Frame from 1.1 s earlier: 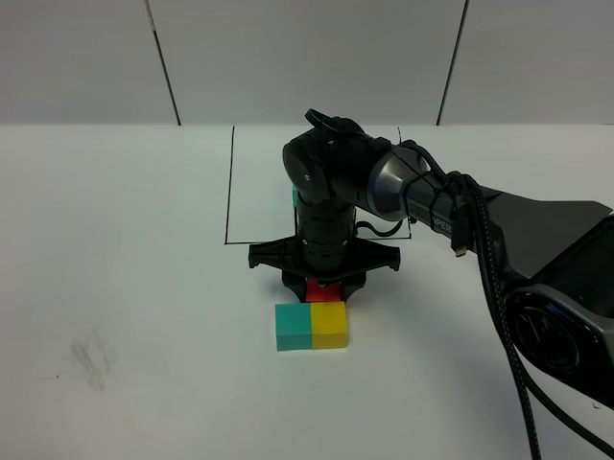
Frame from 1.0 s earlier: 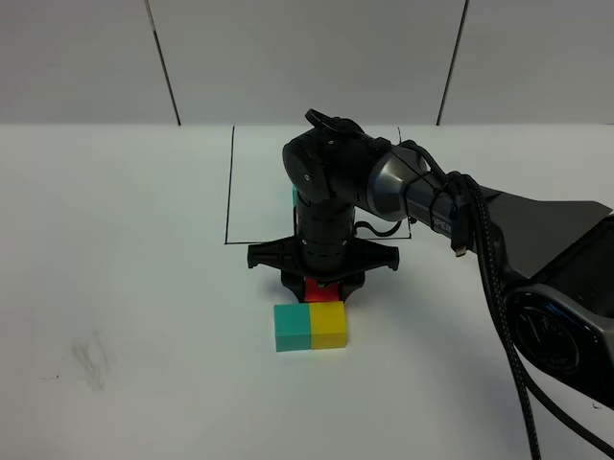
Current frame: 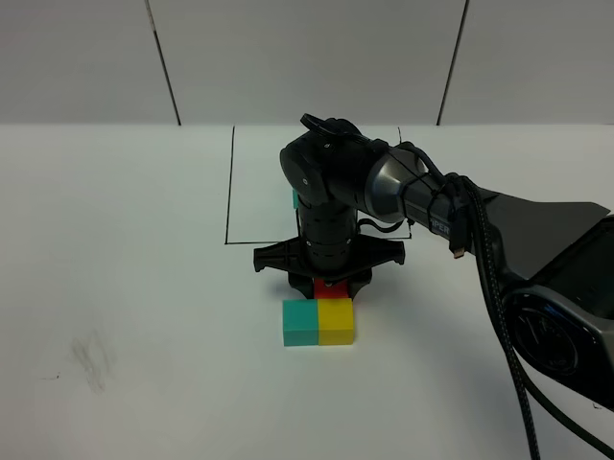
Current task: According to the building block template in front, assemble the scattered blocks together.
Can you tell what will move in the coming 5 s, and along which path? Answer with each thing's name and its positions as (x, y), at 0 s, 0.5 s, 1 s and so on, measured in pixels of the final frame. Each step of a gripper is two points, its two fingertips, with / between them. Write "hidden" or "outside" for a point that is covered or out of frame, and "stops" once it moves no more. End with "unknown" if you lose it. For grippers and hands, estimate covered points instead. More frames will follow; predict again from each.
black robot gripper: (311, 298)/(351, 297) (311, 298)/(351, 297) (312, 297)/(352, 296) (311, 293)/(352, 290) (306, 295)/(363, 292) (340, 229)/(414, 210) (373, 162)/(465, 128) outside outside outside outside

